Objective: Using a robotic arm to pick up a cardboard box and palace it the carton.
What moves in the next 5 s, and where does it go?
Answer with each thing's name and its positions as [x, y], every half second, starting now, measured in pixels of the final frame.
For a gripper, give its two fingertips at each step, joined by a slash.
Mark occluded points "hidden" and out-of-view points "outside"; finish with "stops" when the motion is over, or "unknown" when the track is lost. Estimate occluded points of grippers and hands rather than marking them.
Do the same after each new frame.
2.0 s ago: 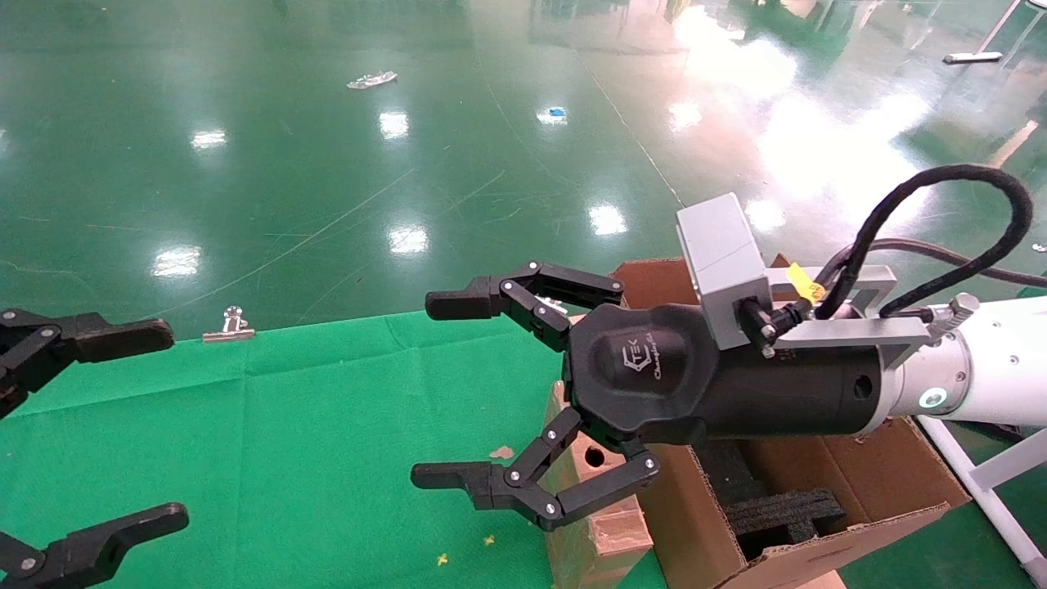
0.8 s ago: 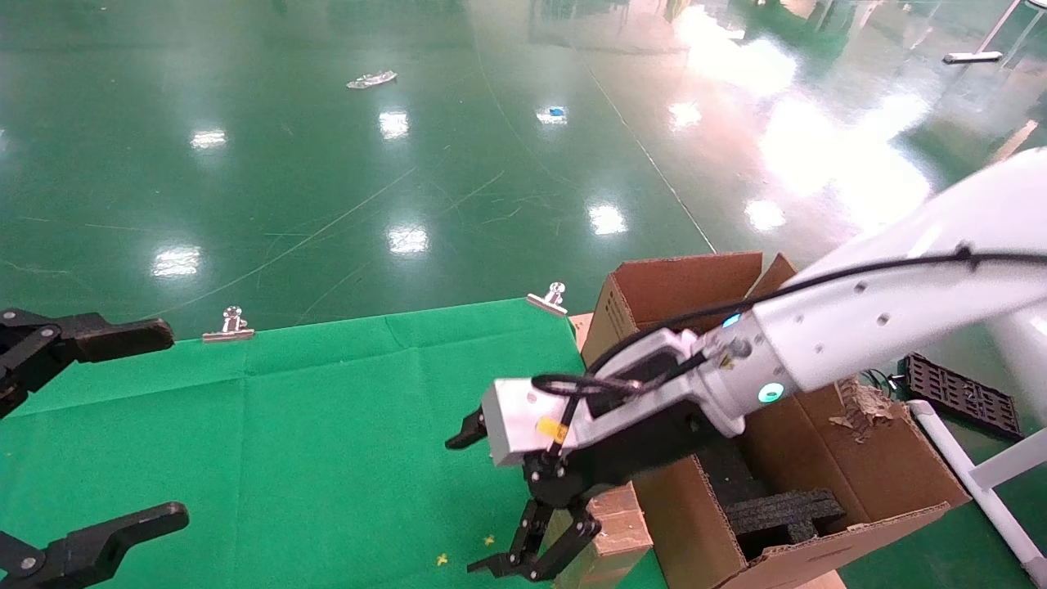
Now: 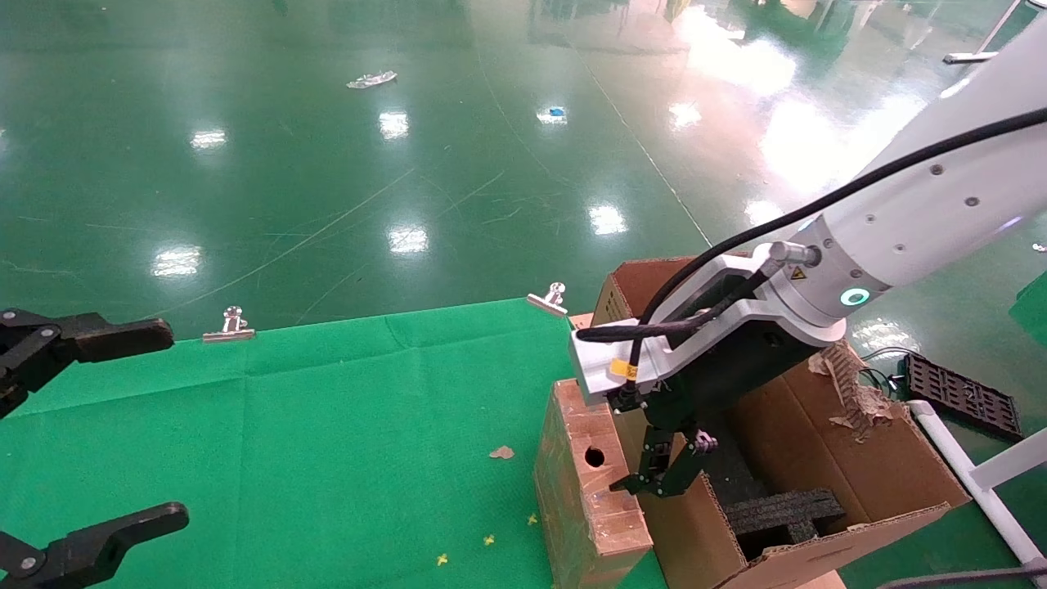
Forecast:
small brown cardboard box: [587, 494] [587, 494] [587, 494] [587, 494] [590, 493] [600, 489] [601, 485] [651, 287] [710, 181] [764, 286] [818, 391]
robot's left gripper: [82, 578]/[70, 407] [82, 578]/[70, 407] [82, 578]/[70, 407] [82, 578]/[70, 407] [82, 578]/[70, 407] [87, 571]/[75, 411] [105, 539]/[94, 427] [116, 499]/[112, 455] [117, 481]/[116, 471] [117, 484]/[115, 467] [114, 512]/[107, 445]
robot's right gripper: [603, 485]/[577, 403] [624, 502]/[599, 422] [617, 483]/[641, 418] [578, 507]/[620, 460] [578, 516]/[618, 466] [593, 519]/[627, 473] [604, 496]/[621, 469] [603, 299]/[611, 289] [778, 236]/[789, 230] [829, 337]/[840, 333] [826, 390]/[836, 386]

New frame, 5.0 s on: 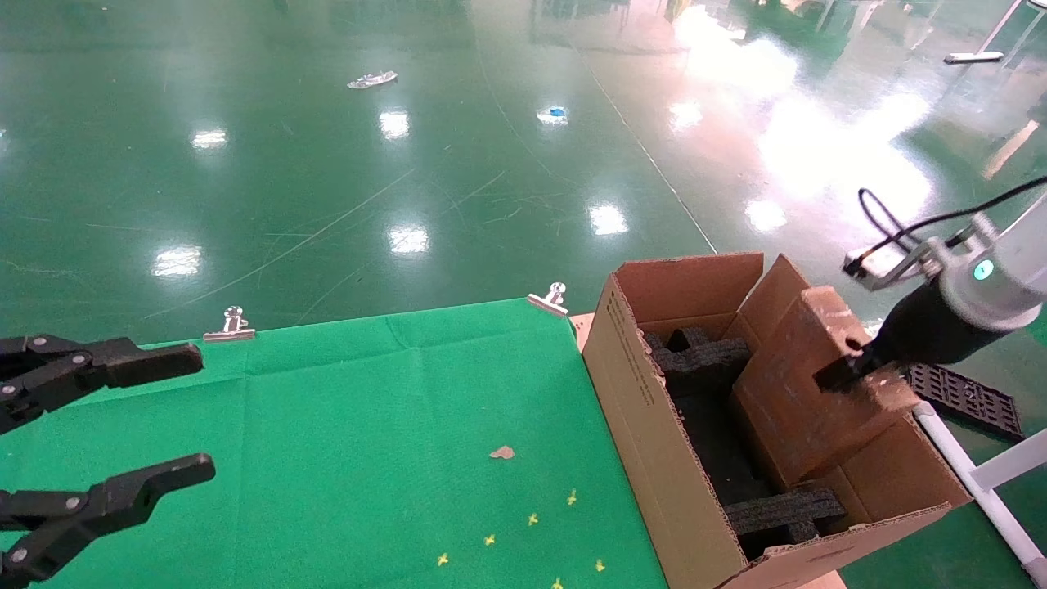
small brown cardboard box: [818, 391] [793, 417] [780, 437] [780, 437] [780, 437] [773, 440] [755, 449] [744, 455] stops
robot's left gripper: [114, 512]/[107, 445] [97, 554]/[86, 419] [84, 576]/[71, 408] stops
robot's right gripper: [826, 390]/[836, 386] [795, 421]/[803, 418] [776, 449]/[783, 446] [777, 447]/[787, 443] [772, 442]/[798, 432] [755, 360]/[797, 344] [742, 204]/[787, 180] [643, 222]/[681, 192] [540, 274]/[570, 230] [470, 337]/[492, 268] [438, 442]/[447, 325]

